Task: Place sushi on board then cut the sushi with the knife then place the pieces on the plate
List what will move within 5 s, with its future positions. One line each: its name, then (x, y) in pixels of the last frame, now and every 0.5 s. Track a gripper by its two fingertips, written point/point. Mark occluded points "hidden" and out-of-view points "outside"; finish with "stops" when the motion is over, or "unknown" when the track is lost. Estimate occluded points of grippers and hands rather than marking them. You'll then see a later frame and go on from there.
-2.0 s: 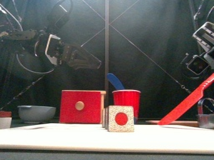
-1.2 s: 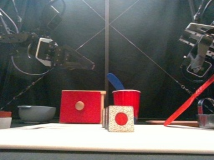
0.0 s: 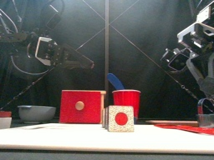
sushi piece with green centre: hidden hidden hidden hidden hidden hidden (138, 92) (157, 96) (160, 110) (159, 115) (158, 117)
left gripper: (93, 65)/(92, 66) (96, 62)/(95, 63) (91, 65)/(90, 66) (85, 68)/(84, 69) (79, 74)/(78, 75) (76, 78)/(75, 79) (76, 78)/(75, 79) (77, 77)/(76, 78) (77, 74)/(76, 75) stops
right gripper: (211, 98)/(213, 97) (171, 92)/(173, 91) (133, 99)/(134, 99) (112, 111)/(113, 111) (112, 115)/(112, 114) (112, 116)/(112, 115) (132, 97)/(132, 97) (156, 94)/(158, 95) (158, 108)/(162, 108) (160, 106)/(163, 106) (163, 99)/(164, 100)

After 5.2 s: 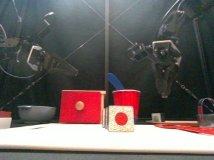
sushi piece with green centre: (113, 118) (113, 118) (113, 118) (118, 119) (124, 120) (130, 121) stops
left gripper: (77, 73)/(76, 74) (76, 76)/(75, 77) (75, 79)/(74, 80) (74, 80)/(73, 81) (74, 81)/(73, 82) (73, 82)/(72, 83) (74, 82)/(73, 83) (75, 82)/(74, 83) (75, 82)/(74, 83) (75, 85)/(74, 86) (75, 87)/(74, 88)
right gripper: (164, 97)/(165, 97) (140, 104)/(140, 104) (115, 112)/(116, 111) (115, 115)/(115, 114) (120, 117)/(120, 116) (126, 119)/(125, 117) (131, 116)/(127, 115) (135, 113)/(127, 112) (140, 110)/(128, 109) (138, 117)/(126, 116) (137, 123)/(125, 120)

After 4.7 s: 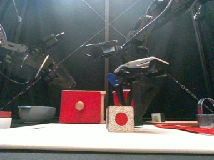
sushi piece with green centre: (133, 122) (131, 122) (135, 119) (160, 104) (176, 99) (175, 113) (173, 119) stops
right gripper: (137, 122)/(125, 120) (137, 124)/(124, 121) (141, 122)/(130, 119) (163, 106)/(158, 104) (177, 100)/(176, 99) (175, 109)/(174, 108) (174, 109)/(172, 108) (154, 98)/(154, 98) (130, 97)/(131, 98) (116, 105)/(117, 105) (113, 109)/(114, 109)

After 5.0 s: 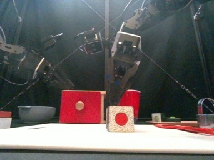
sushi piece with red centre: (117, 118) (117, 118) hidden (160, 98) (180, 102) (181, 115) (182, 118) stops
sushi piece with red centre: (121, 119) (121, 119) (121, 119) (121, 119) (121, 119) (121, 119) (121, 119) (121, 119) (121, 119) (126, 117) (150, 109)
right gripper: (113, 109)/(114, 109) (116, 115)/(116, 114) (120, 114)/(120, 114) (153, 98)/(153, 99) (179, 100)/(182, 100) (178, 111)/(183, 111) (172, 109)/(181, 110) (154, 110)/(159, 111) (136, 112)/(137, 112) (127, 112)/(125, 112) (151, 105)/(151, 105)

